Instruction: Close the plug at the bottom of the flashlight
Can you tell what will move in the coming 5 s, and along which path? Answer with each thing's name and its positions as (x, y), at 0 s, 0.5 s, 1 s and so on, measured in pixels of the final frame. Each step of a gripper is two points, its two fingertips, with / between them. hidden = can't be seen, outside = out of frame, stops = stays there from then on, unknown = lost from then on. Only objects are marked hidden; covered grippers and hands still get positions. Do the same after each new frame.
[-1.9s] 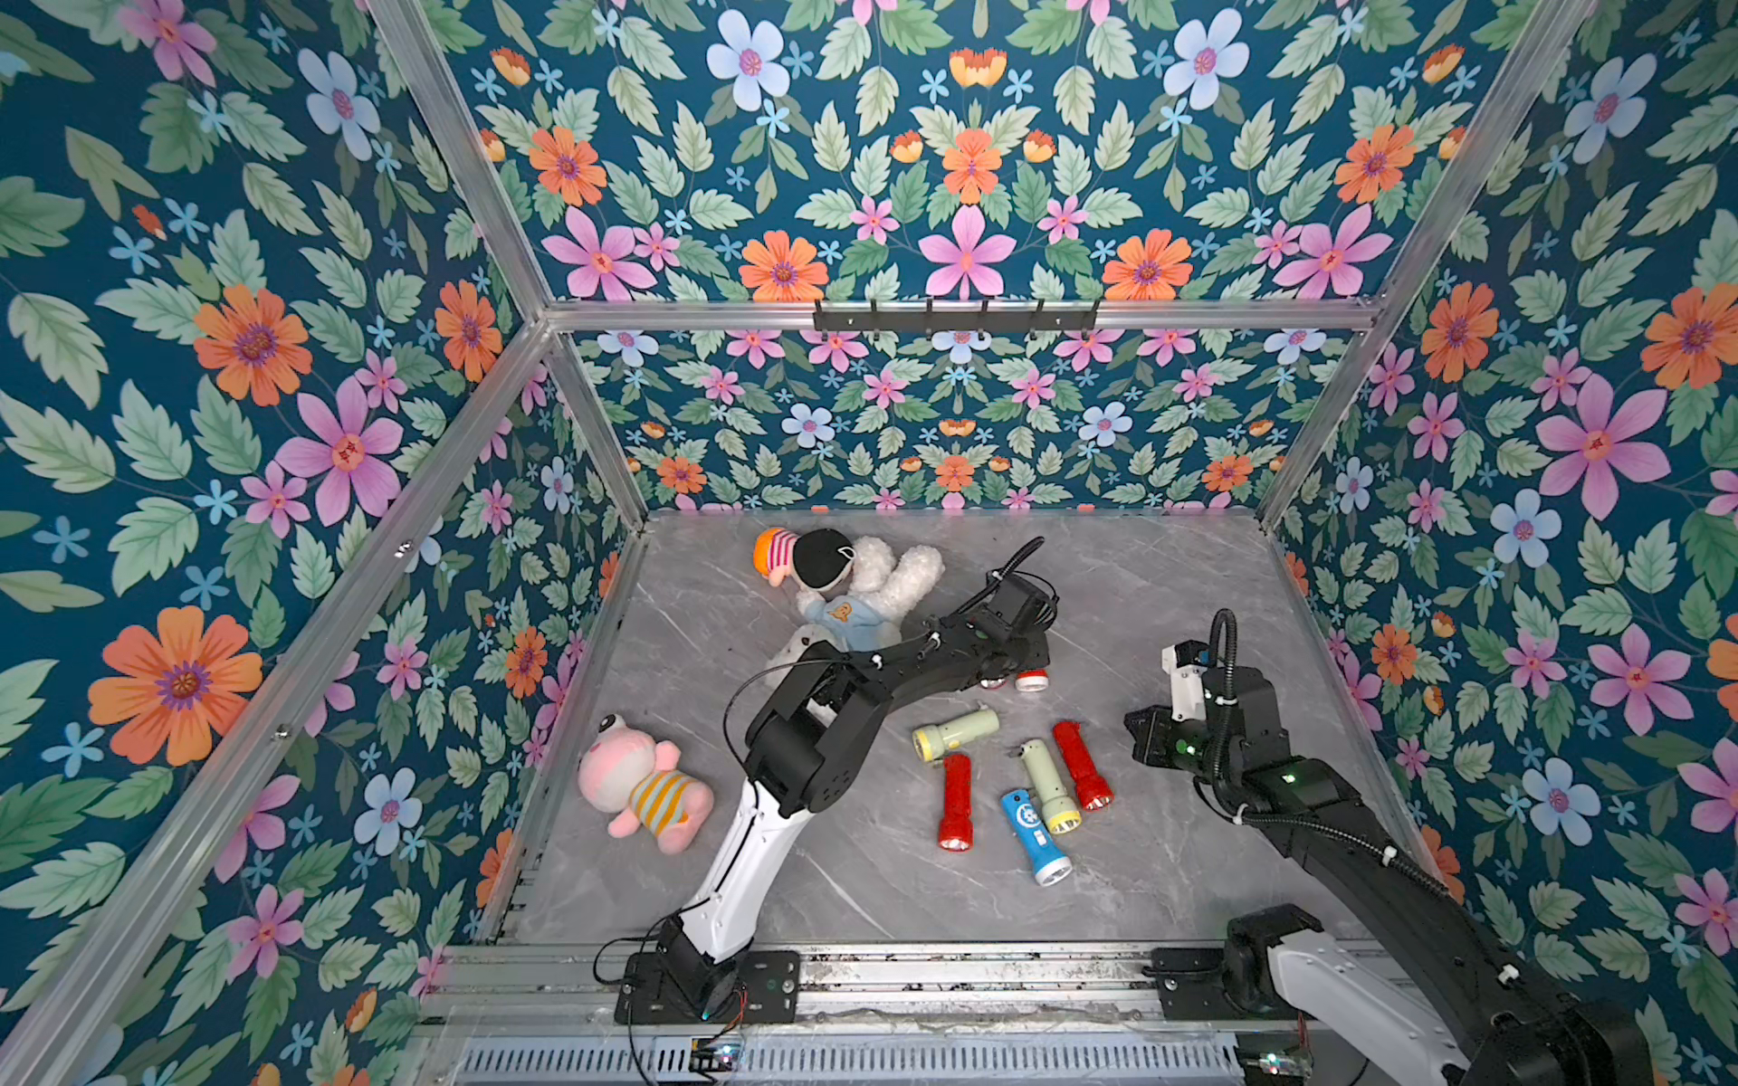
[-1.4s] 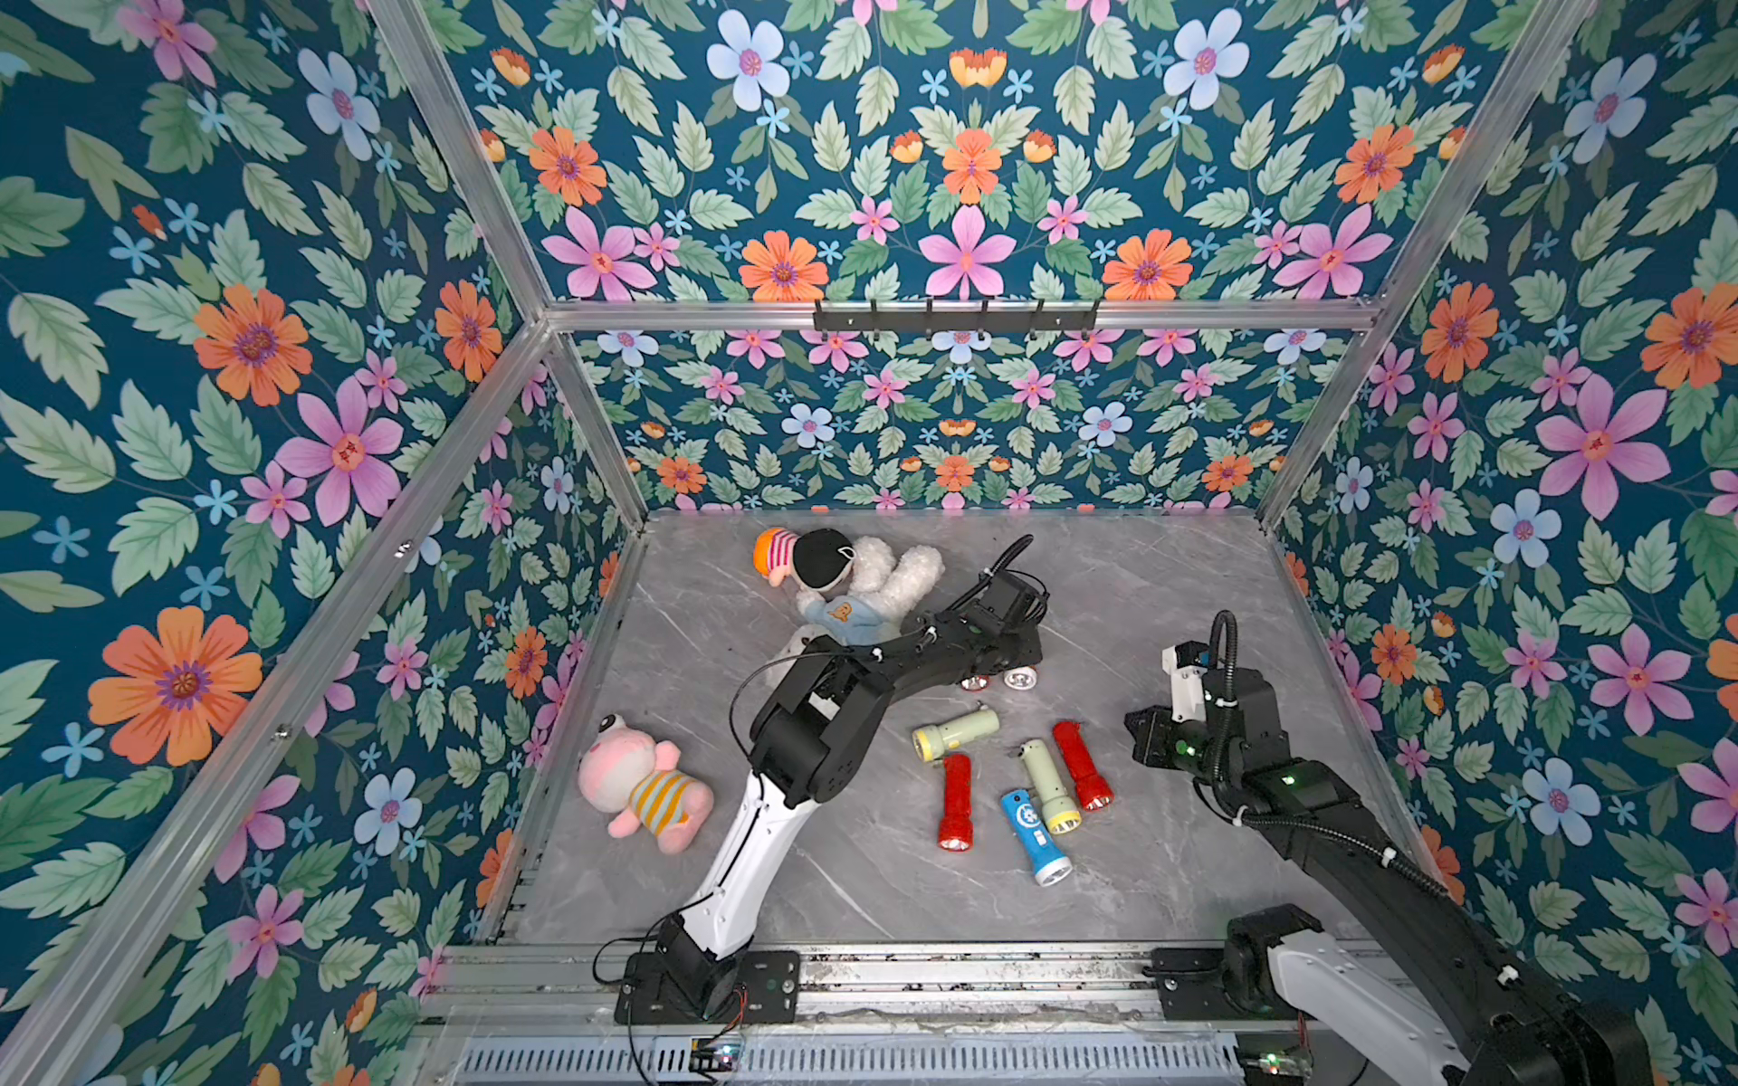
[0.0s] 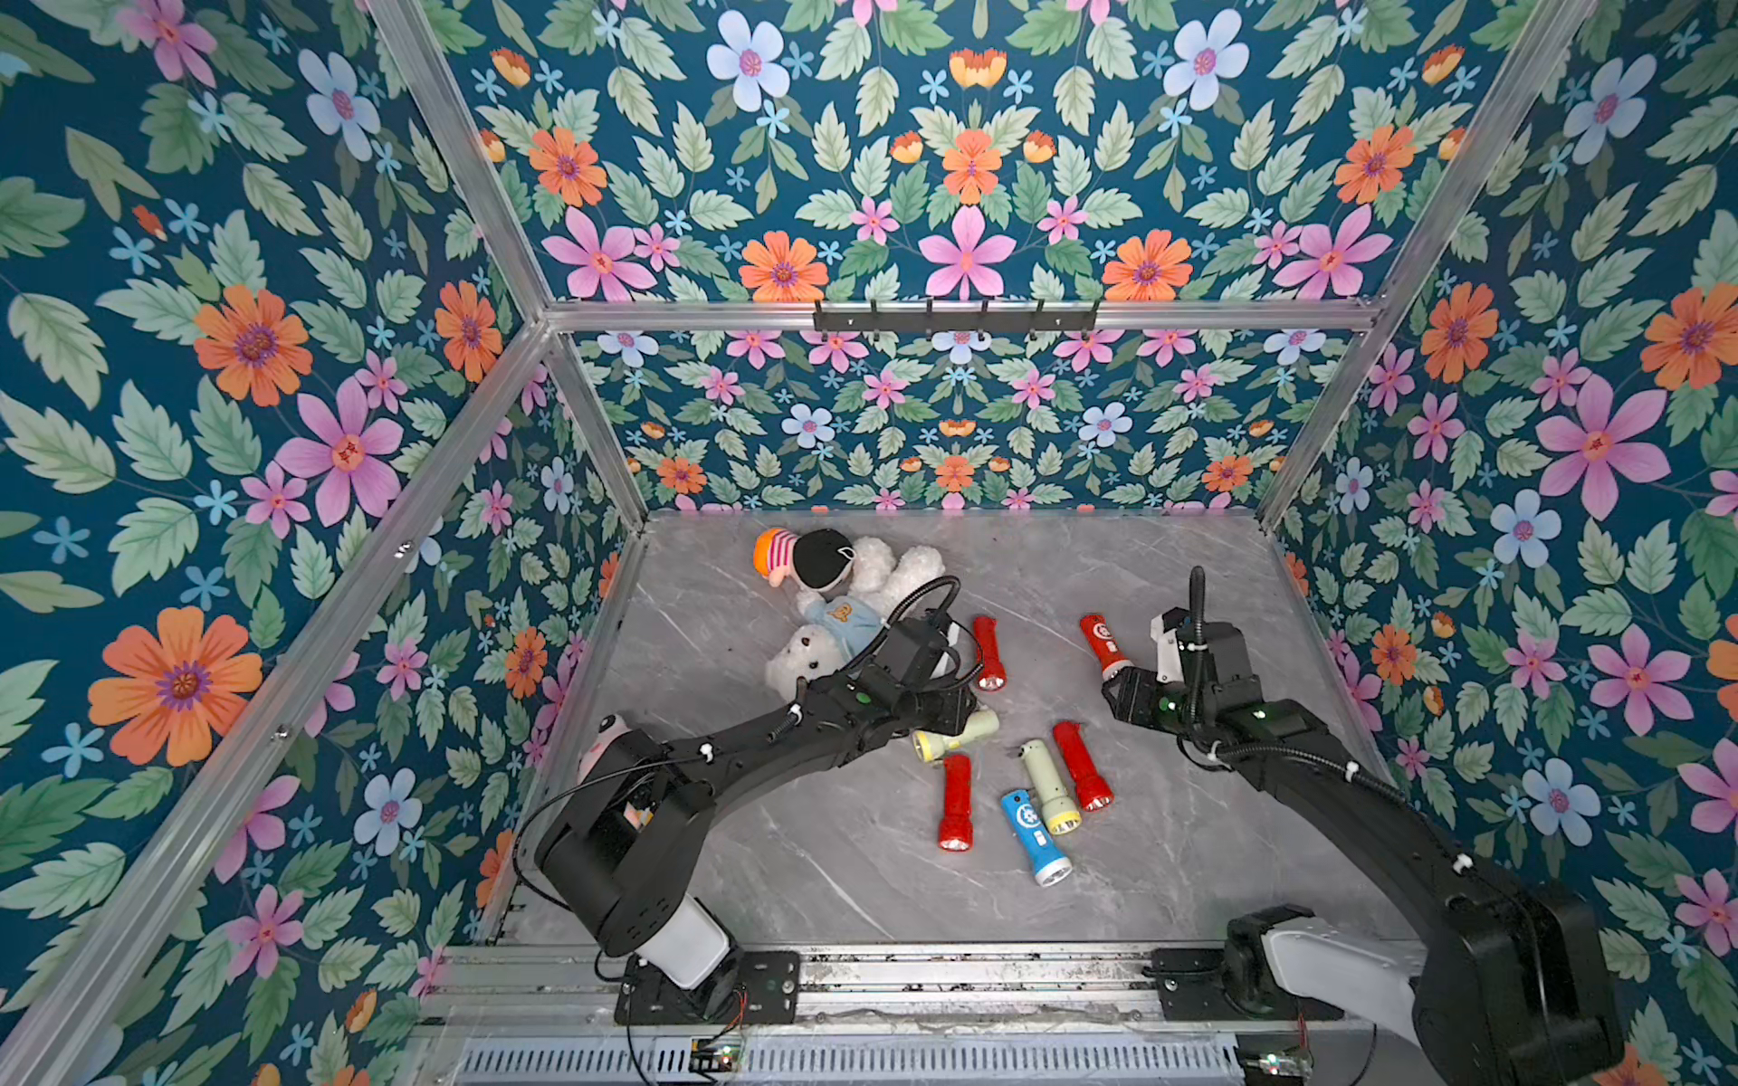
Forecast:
red flashlight with white head: (1105, 646) hidden (1131, 645) (1117, 649) (1075, 649) (1037, 652) stops
robot's left gripper: (949, 697)/(975, 702) (943, 701)/(968, 706) (942, 702)/(966, 707) (933, 708)/(958, 711) (933, 709)/(957, 712) (938, 709)/(961, 712) (945, 720)/(969, 726) (942, 709)/(967, 720) (954, 722)/(977, 739) (954, 729)/(971, 743) (943, 723)/(962, 739)
robot's right gripper: (1104, 688)/(1138, 697) (1092, 639)/(1126, 645) (1101, 621)/(1138, 622) (1115, 653)/(1134, 652) (1063, 652)/(1079, 657) (1022, 651)/(1037, 658) (1023, 663)/(1051, 674) (1035, 659)/(1069, 672) (1059, 659)/(1092, 674) (1069, 652)/(1102, 667) (1076, 651)/(1104, 663)

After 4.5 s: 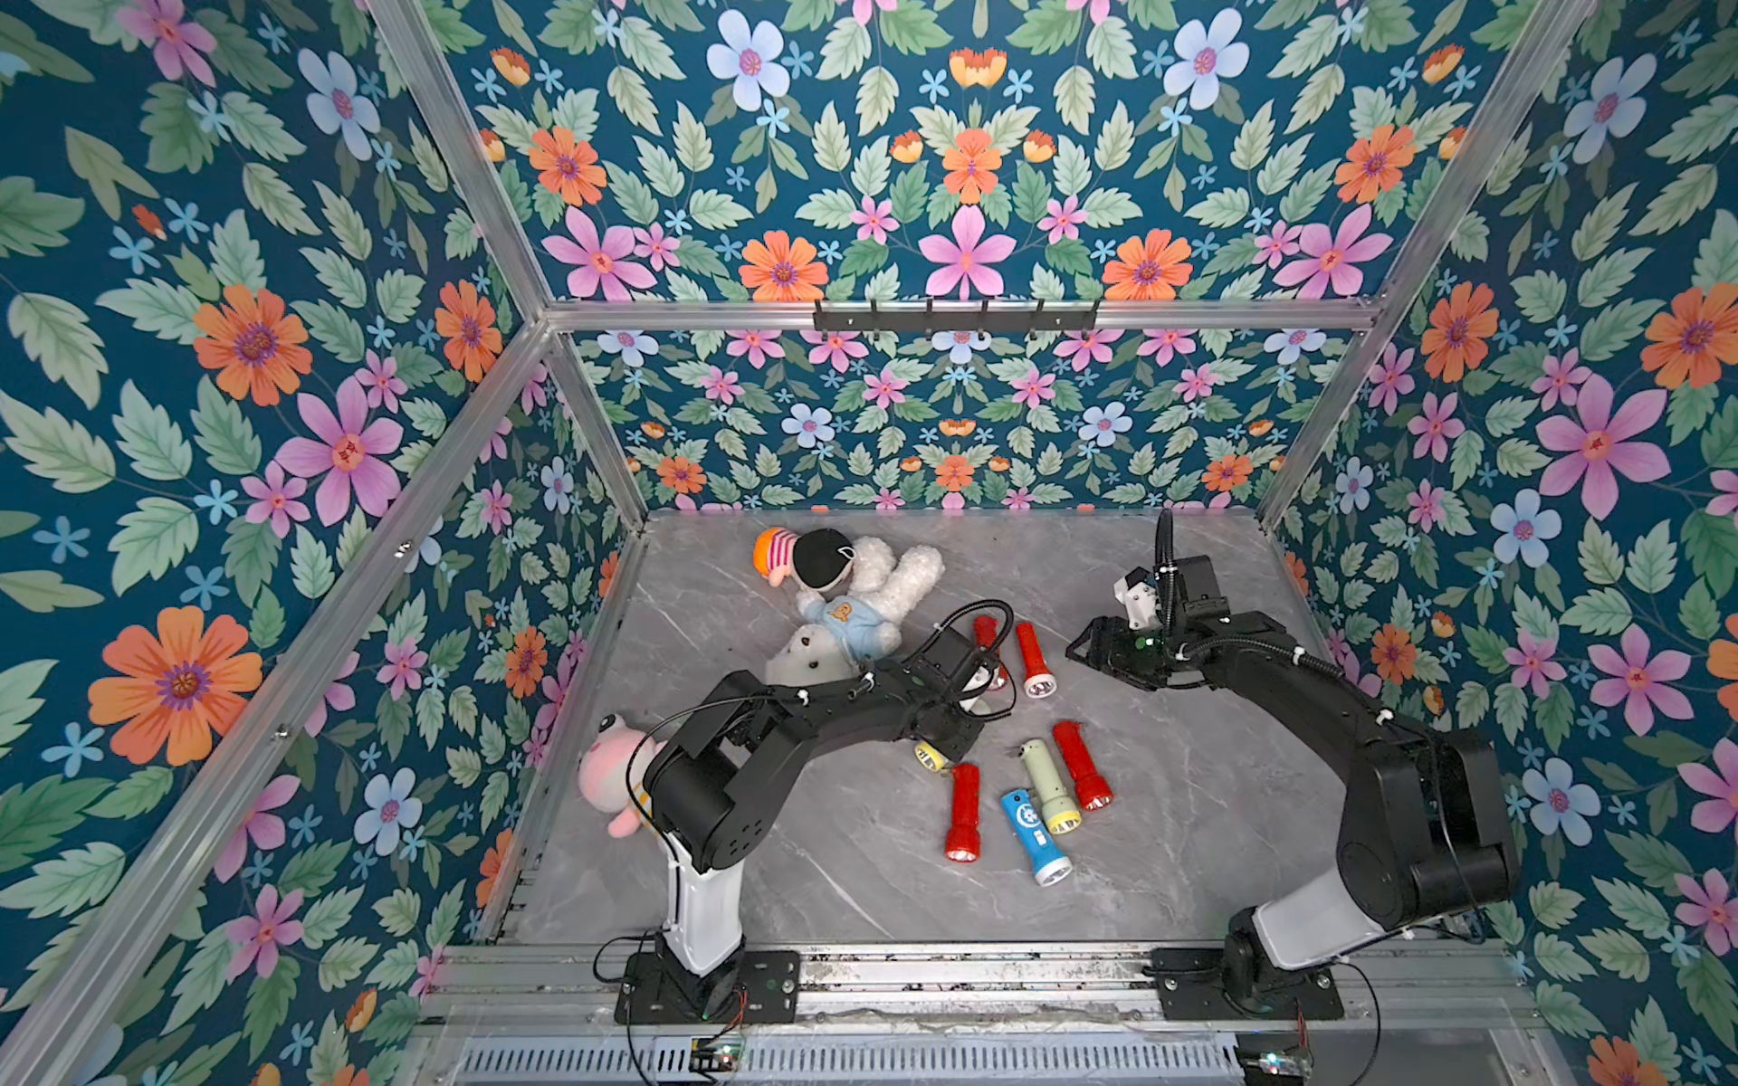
pale yellow flashlight: (956, 741) (961, 715) (967, 690) (972, 693) (964, 703) (958, 712) stops
robot's left gripper: (954, 729)/(971, 743) (943, 723)/(962, 739) (965, 682)/(983, 702) (970, 667)/(982, 694) (977, 689)/(982, 719) (974, 700)/(976, 730) (974, 703)/(975, 734) stops
robot's right gripper: (1069, 652)/(1102, 667) (1076, 651)/(1104, 663) (1064, 651)/(1088, 657) (1048, 650)/(1064, 641) (1014, 660)/(1025, 643) (986, 692)/(998, 669) (990, 704)/(1005, 675) (973, 723)/(989, 683) stops

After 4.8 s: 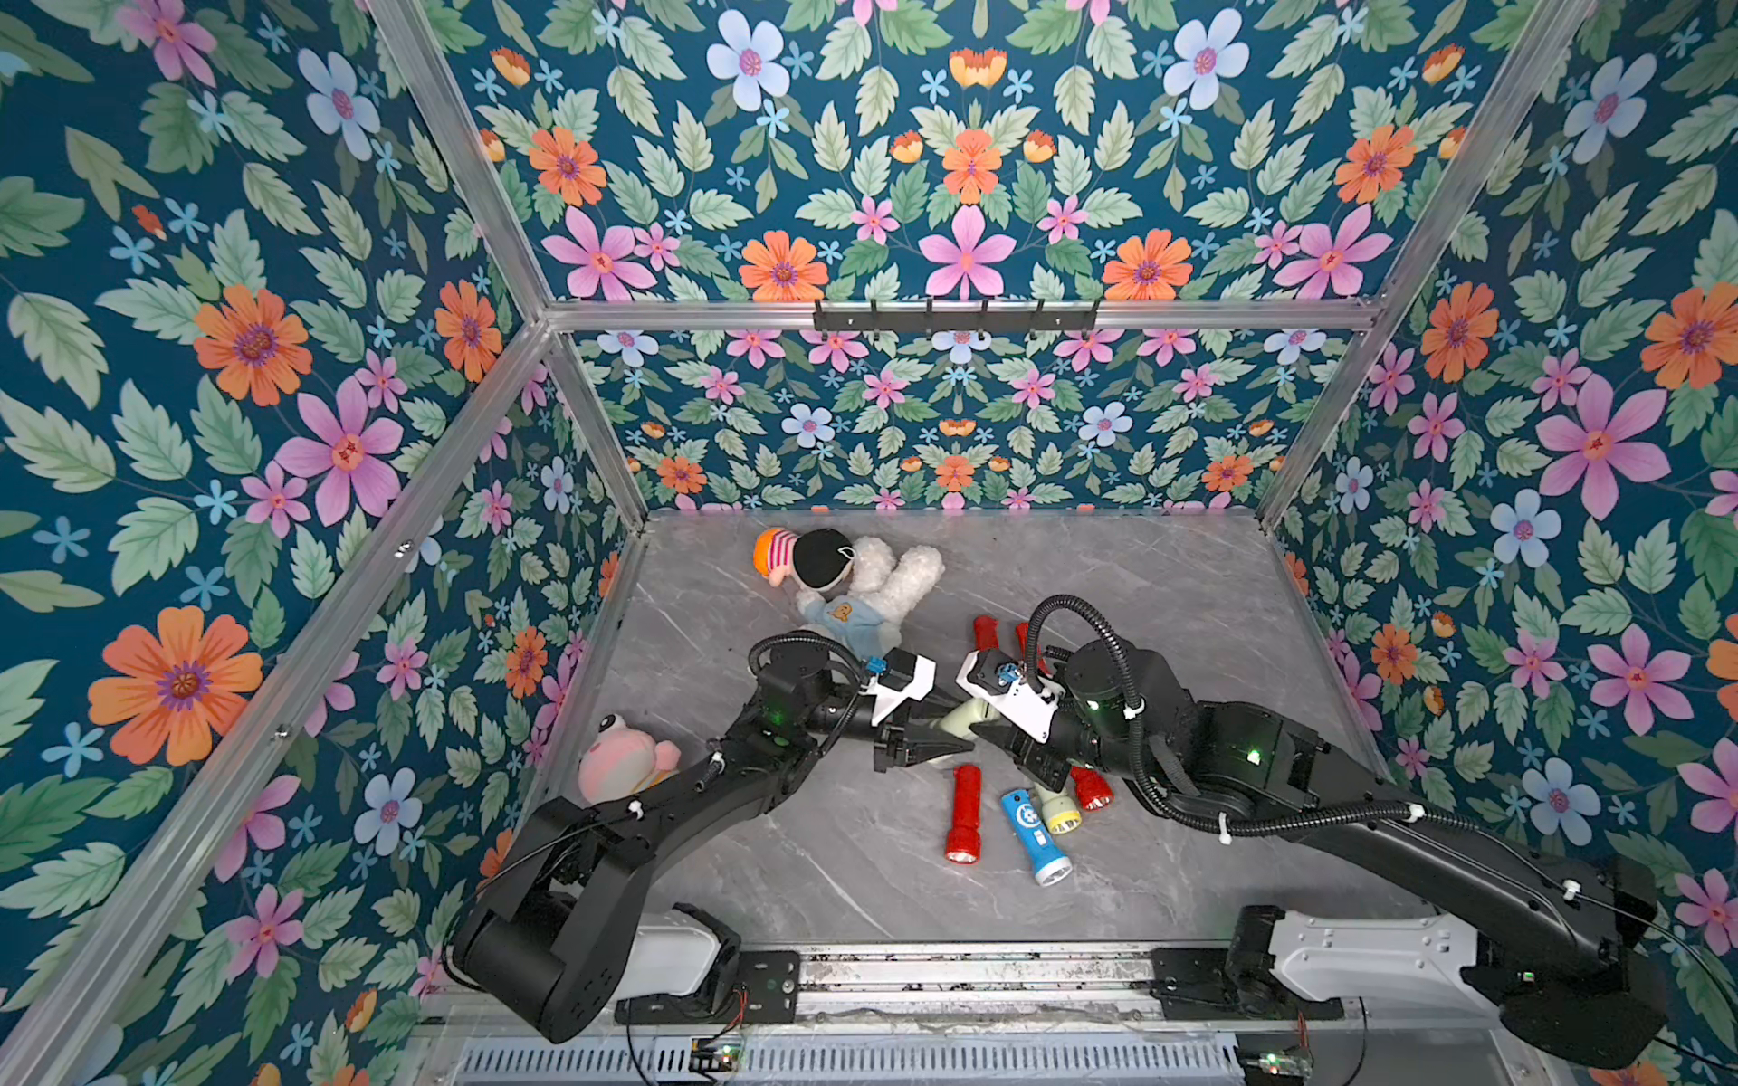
pale yellow flashlight: (961, 719) (961, 719) (961, 719) (961, 716) (961, 711) (961, 687) (967, 675) (973, 664) (978, 654) (963, 662) (960, 662)
robot's left gripper: (978, 714)/(976, 743) (979, 714)/(976, 743) (980, 713)/(977, 741) (979, 710)/(977, 737) (980, 701)/(978, 729) (971, 672)/(977, 697) (966, 605)/(984, 613) (991, 619)/(1013, 621) (973, 640)/(995, 638) (956, 660)/(978, 657) (953, 660)/(975, 657)
robot's right gripper: (973, 729)/(987, 697) (972, 728)/(986, 696) (972, 724)/(987, 694) (975, 715)/(983, 700) (987, 708)/(988, 706) (1082, 655)/(1083, 655) (1105, 668)/(1106, 668) (1138, 678)/(1139, 678) stops

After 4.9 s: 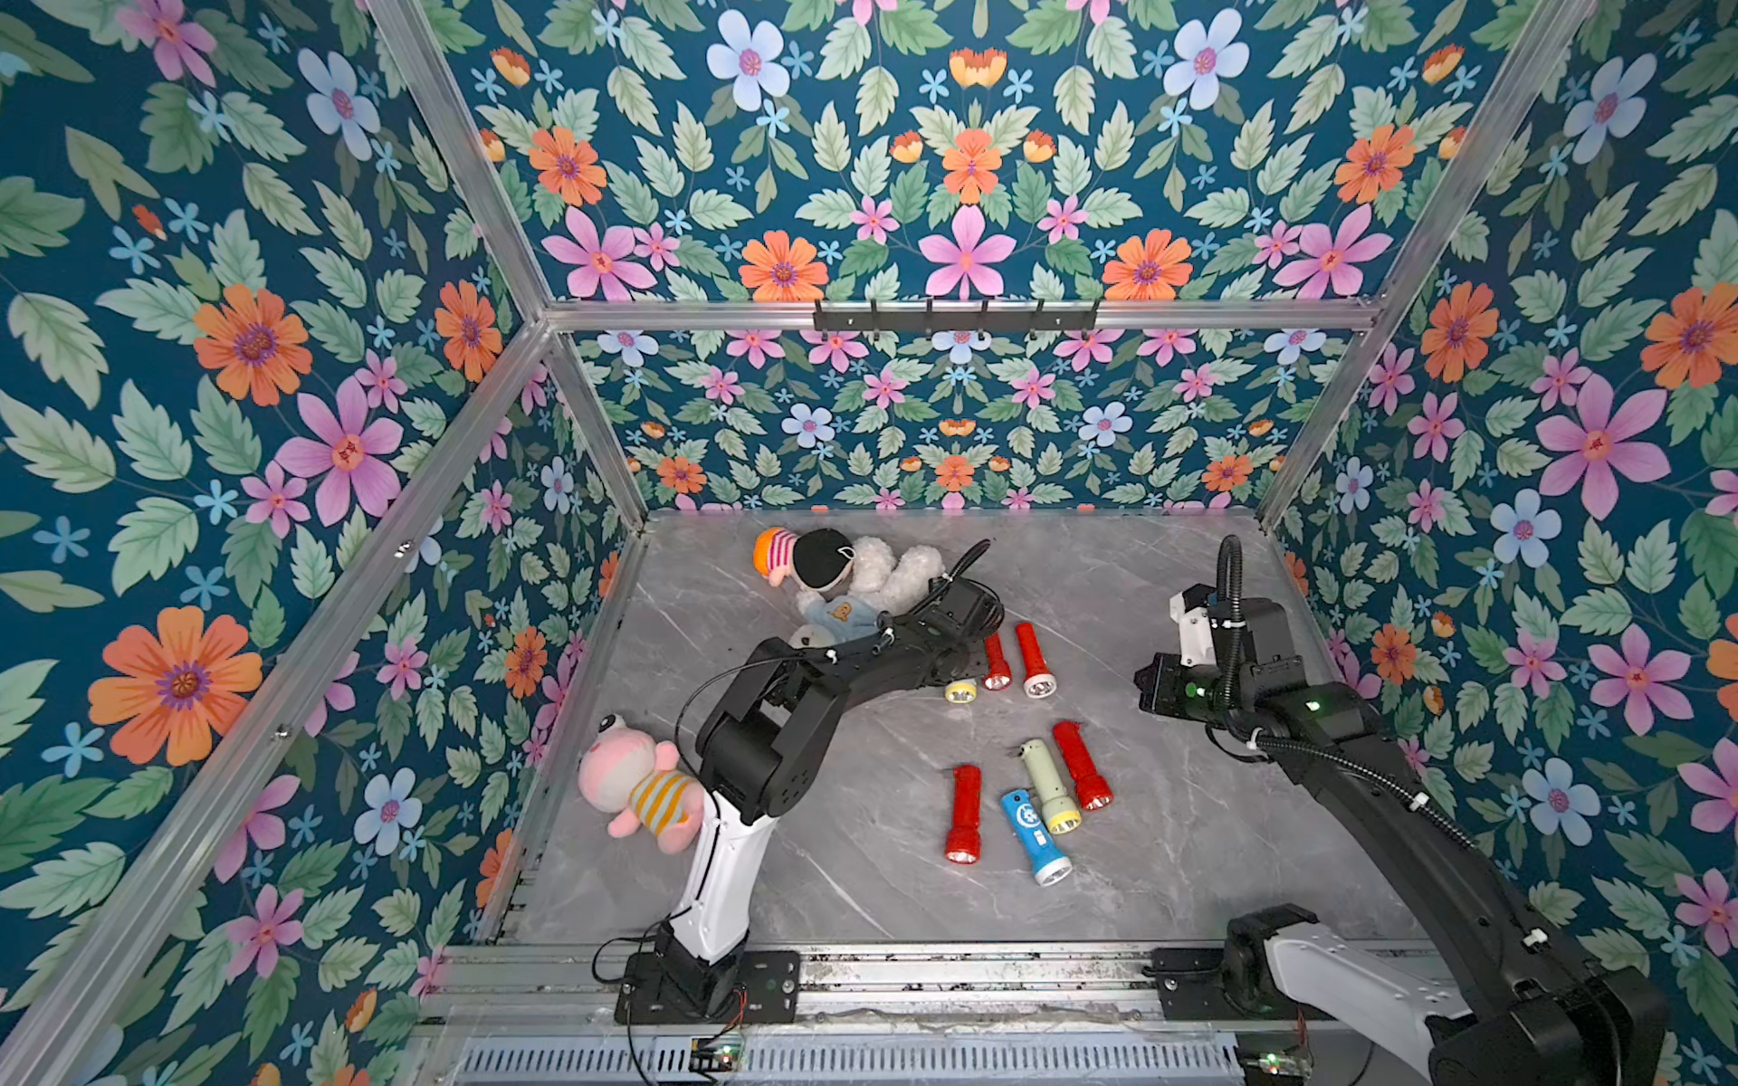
robot's left gripper: (952, 661)/(974, 658) (954, 660)/(978, 656) (961, 643)/(989, 639) (958, 655)/(984, 653) (953, 686)/(979, 685) (912, 696)/(939, 694) stops
robot's right gripper: (1136, 678)/(1137, 679) (1133, 681)/(1134, 681) (1128, 682)/(1129, 682) (1110, 687)/(1111, 687) (1075, 678)/(1077, 678) (1020, 644)/(1036, 646) (1020, 647)/(1038, 646) (1039, 639)/(1055, 638) (1048, 631)/(1070, 626) (1058, 643)/(1071, 642) (1048, 631)/(1061, 637)

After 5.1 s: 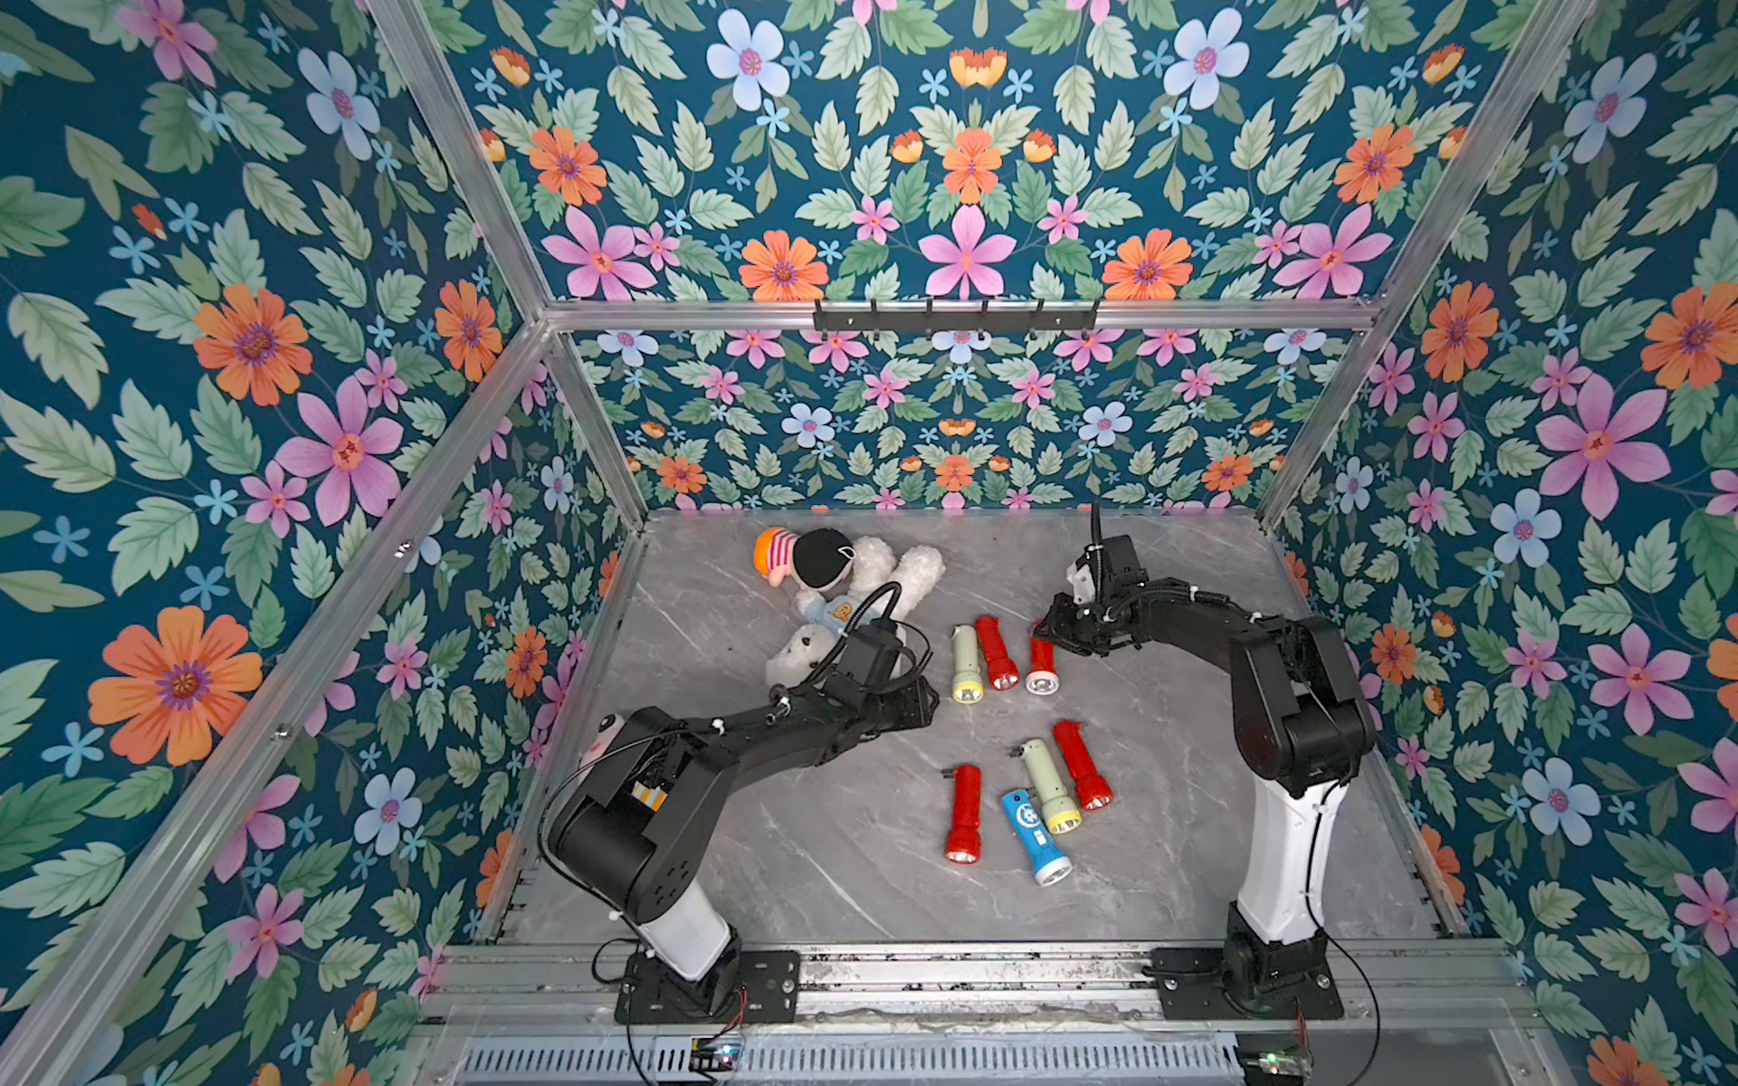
robot's left gripper: (913, 703)/(938, 700) (916, 699)/(941, 695) (915, 694)/(941, 690) (904, 704)/(930, 701) (905, 714)/(932, 710) (904, 718)/(932, 716) (905, 717)/(934, 714) (899, 705)/(928, 703) (913, 720)/(944, 722) (946, 764)/(979, 773) (950, 796)/(983, 805)
robot's right gripper: (1039, 632)/(1052, 638) (1031, 627)/(1044, 635) (1048, 642)/(1065, 650) (1057, 626)/(1080, 634) (1064, 659)/(1088, 665) (1039, 648)/(1054, 651) (1018, 633)/(1036, 634) (1024, 632)/(1039, 633) (1046, 627)/(1059, 626) (1063, 628)/(1127, 626) (1078, 633)/(1127, 637)

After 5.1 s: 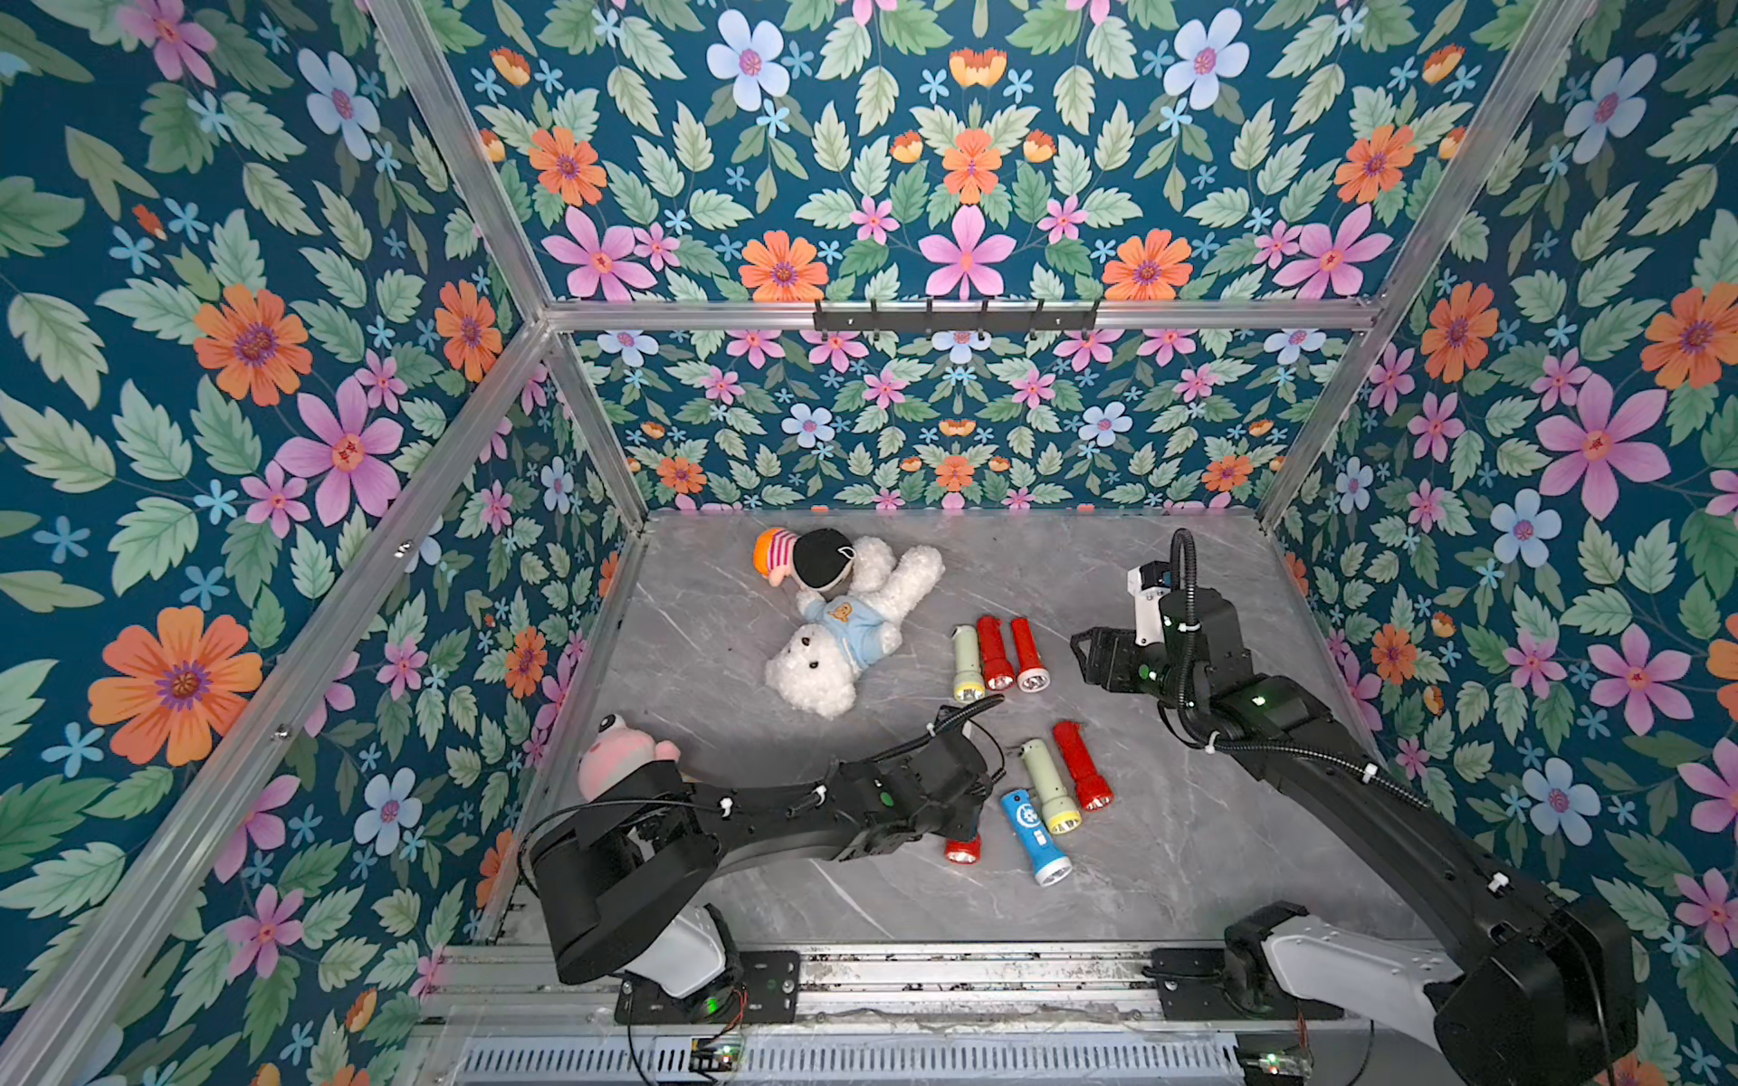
red flashlight: (964, 812) (961, 809) (934, 767) (907, 725) (921, 734) (936, 747) (929, 737) (924, 725) (908, 708) stops
robot's left gripper: (948, 797)/(981, 805) (958, 795)/(981, 800) (939, 751)/(963, 759) (898, 713)/(923, 724) (922, 718)/(944, 738) (951, 730)/(968, 757) (940, 710)/(955, 738) (934, 703)/(949, 731) (912, 678)/(931, 701) stops
robot's right gripper: (1074, 640)/(1121, 644) (1071, 648)/(1116, 652) (1070, 651)/(1114, 654) (1059, 656)/(1097, 660) (1000, 664)/(1028, 657) (991, 672)/(1012, 659) (985, 679)/(1005, 664) (977, 666)/(1008, 659) (944, 673)/(975, 671) (929, 661)/(958, 664) (924, 666)/(949, 668)

